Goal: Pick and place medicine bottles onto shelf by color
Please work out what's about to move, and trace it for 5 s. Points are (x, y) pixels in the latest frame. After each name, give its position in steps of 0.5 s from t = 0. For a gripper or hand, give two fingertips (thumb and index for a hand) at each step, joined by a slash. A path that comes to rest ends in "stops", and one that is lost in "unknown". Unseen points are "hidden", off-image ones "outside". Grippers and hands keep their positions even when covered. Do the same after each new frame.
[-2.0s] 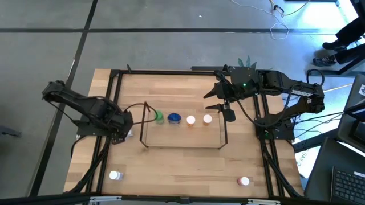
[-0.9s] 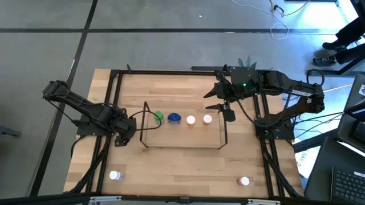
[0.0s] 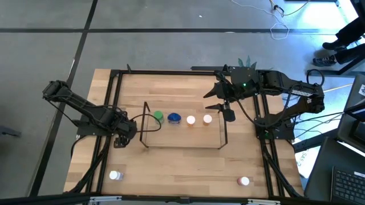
robot's left gripper: (127, 128)/(126, 139) (128, 129)/(127, 140) (127, 131)/(127, 138) (126, 132)/(126, 137) (125, 121)/(125, 127) (133, 112)/(133, 119) (149, 111)/(149, 118) (157, 121)/(156, 128) (160, 128)/(159, 135) stops

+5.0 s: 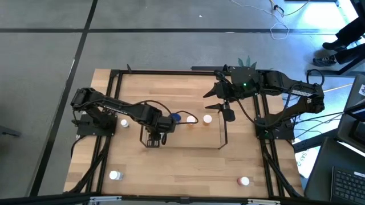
robot's left gripper: (159, 130)/(159, 136) (159, 129)/(159, 135) (159, 128)/(159, 134) (160, 127)/(160, 133) (160, 125)/(160, 134) (161, 123)/(160, 133) (157, 118)/(156, 128) (140, 116)/(140, 127) (127, 113)/(127, 123) (126, 105)/(128, 115) (126, 105)/(128, 114)
robot's right gripper: (205, 108)/(203, 98) (205, 108)/(203, 98) (205, 108)/(203, 98) (205, 108)/(203, 98) (205, 108)/(203, 98) (205, 108)/(203, 98) (205, 108)/(203, 98) (205, 108)/(203, 98) (205, 108)/(203, 98) (204, 108)/(202, 97) (230, 147)/(225, 138)

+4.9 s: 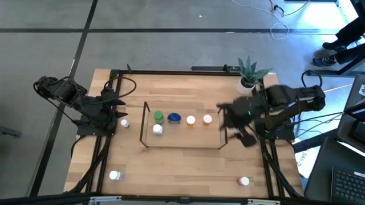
robot's left gripper: (126, 105)/(128, 114) (127, 104)/(128, 115) (127, 104)/(128, 115) (127, 101)/(129, 111) (127, 101)/(130, 111) (127, 101)/(130, 111) (127, 110)/(127, 120) (126, 123)/(121, 134) stops
robot's right gripper: (224, 140)/(219, 130) (239, 161)/(234, 152) (251, 168)/(246, 158) (252, 179)/(248, 170) (251, 182)/(246, 172) (249, 183)/(244, 173) (248, 182)/(244, 172) (249, 179)/(245, 170) (248, 179)/(244, 169) (246, 180)/(243, 171) (246, 183)/(243, 173)

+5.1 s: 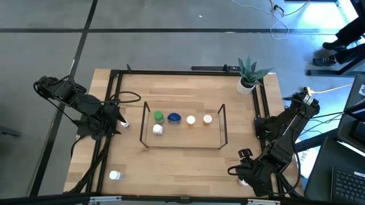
pink bottle with white cap: (243, 181) (243, 181) (243, 181) hidden hidden (243, 181) (243, 182) (242, 183) (242, 183) (236, 181) (228, 175)
robot's right gripper: (246, 183)/(243, 173) (245, 183)/(241, 173) (246, 186)/(240, 171) (247, 189)/(241, 174) (249, 188)/(243, 174) (248, 188)/(242, 174) (245, 187)/(242, 178) (245, 187)/(241, 179) (245, 188)/(241, 180) (239, 186)/(236, 179) (228, 177)/(225, 169)

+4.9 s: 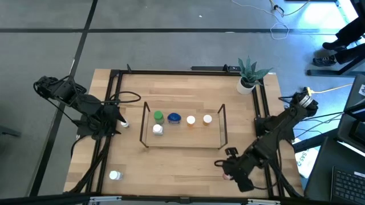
robot's right gripper: (231, 180)/(228, 172) (221, 161)/(218, 153) (209, 146)/(204, 140) (207, 144)/(202, 139) (207, 145)/(202, 139) (207, 144)/(201, 137) stops

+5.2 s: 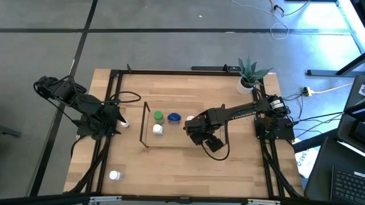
passerby's hand: outside outside outside outside outside outside outside outside (274, 59)/(277, 62) (222, 57)/(226, 59) (171, 55)/(175, 57)
robot's left gripper: (126, 123)/(121, 134) (126, 123)/(121, 134) (126, 123)/(121, 134) (126, 123)/(121, 134) (126, 123)/(121, 134) (127, 121)/(123, 132) (128, 118)/(125, 129) (129, 116)/(126, 127) (115, 127)/(118, 134) (112, 145)/(113, 154) (112, 160)/(110, 170)
robot's right gripper: (207, 143)/(202, 135) (208, 144)/(201, 134) (206, 139)/(199, 129) (204, 143)/(197, 131) (193, 148)/(188, 135) (181, 149)/(178, 136) (175, 145)/(177, 131) (175, 144)/(177, 131) (174, 144)/(176, 131) (174, 145)/(174, 131) (173, 146)/(173, 131)

